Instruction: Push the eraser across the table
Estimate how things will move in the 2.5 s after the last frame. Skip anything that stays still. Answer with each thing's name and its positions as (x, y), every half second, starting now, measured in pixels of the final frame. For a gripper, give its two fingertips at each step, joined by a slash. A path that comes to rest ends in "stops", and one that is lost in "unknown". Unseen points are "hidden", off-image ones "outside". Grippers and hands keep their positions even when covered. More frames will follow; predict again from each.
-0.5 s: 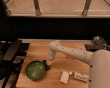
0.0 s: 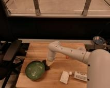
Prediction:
black eraser: (46, 65) (45, 65) (45, 66) (44, 66) (43, 67) (42, 67)
green bowl: (35, 70) (35, 70) (33, 71) (31, 73) (28, 74) (26, 75)
robot's right gripper: (48, 65)/(48, 65) (48, 66)/(47, 65) (45, 67)/(45, 66) (36, 68)/(36, 67) (38, 67)/(37, 66) (42, 66)/(37, 61)

